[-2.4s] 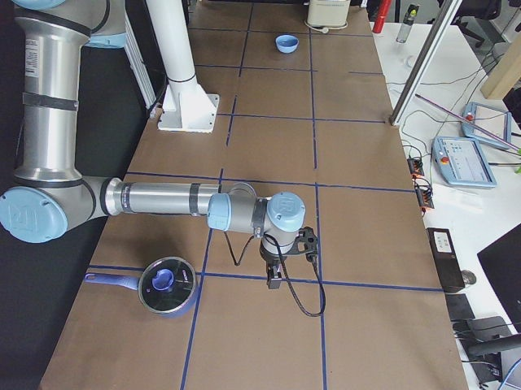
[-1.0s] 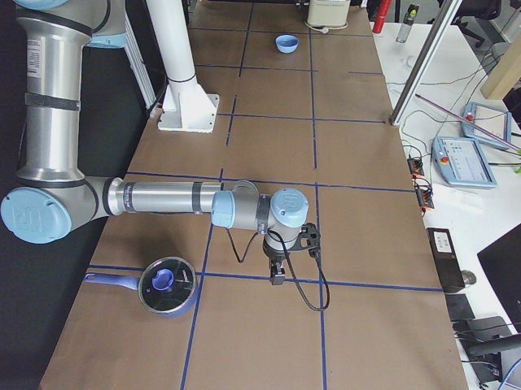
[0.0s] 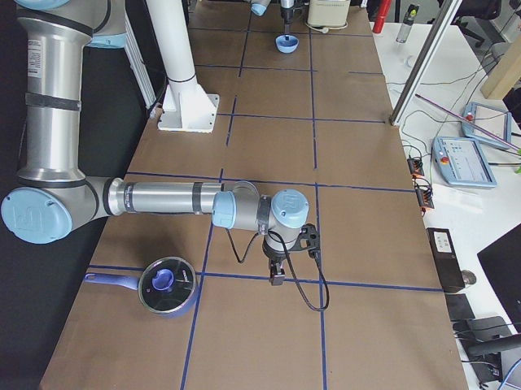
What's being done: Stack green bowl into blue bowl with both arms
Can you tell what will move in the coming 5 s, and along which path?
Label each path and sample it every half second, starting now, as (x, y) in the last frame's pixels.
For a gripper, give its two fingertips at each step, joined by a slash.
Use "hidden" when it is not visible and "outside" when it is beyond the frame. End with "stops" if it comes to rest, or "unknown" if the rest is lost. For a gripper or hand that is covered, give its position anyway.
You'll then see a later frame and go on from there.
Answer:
blue bowl: (287, 44) (287, 44) (292, 56) (298, 70) (302, 84) (290, 101) (282, 111) stops
robot's left gripper: (286, 34)/(285, 40) (285, 39)/(285, 42) (290, 44)/(290, 45) (301, 65)/(302, 65) (289, 94)/(289, 95) (279, 104)/(279, 104) (279, 102)/(280, 105) (290, 70)/(291, 77) (300, 25)/(297, 31) outside/(289, 2) outside/(287, 1)
robot's right gripper: (269, 251)/(273, 279) (269, 251)/(272, 279) (269, 251)/(273, 279) (269, 251)/(273, 279) (269, 251)/(273, 279) (269, 251)/(272, 279) (271, 250)/(276, 277) (280, 242)/(285, 270) (286, 231)/(292, 258) (288, 221)/(289, 246) (278, 215)/(277, 238)

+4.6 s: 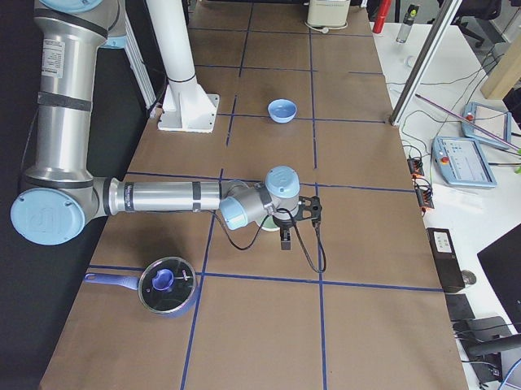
green bowl: (270, 217) (270, 217) (273, 210) (282, 188) (290, 166) (288, 140) (285, 112) (283, 103) (283, 106) stops
robot's right gripper: (286, 220)/(287, 245) (277, 215)/(275, 238) (270, 219)/(269, 237) (270, 223)/(270, 224) (286, 185)/(286, 186) (298, 127)/(298, 128) (284, 109)/(284, 110) (275, 113)/(275, 113) (276, 112)/(274, 117) (285, 105)/(278, 119) (305, 119)/(302, 135)

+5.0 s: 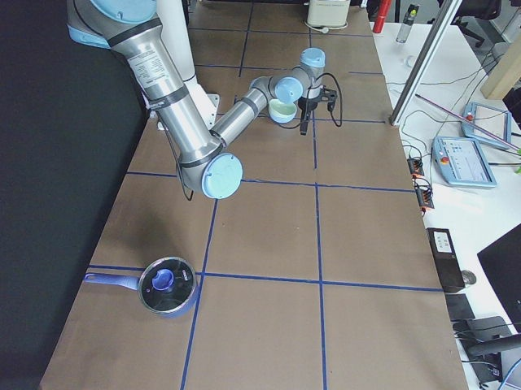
robot's right gripper: (305, 120)/(302, 135) (310, 173)/(314, 192) (278, 230)/(283, 255) (253, 256)/(253, 285) (257, 259)/(257, 288) (264, 253)/(265, 281) (266, 251)/(267, 278) stops

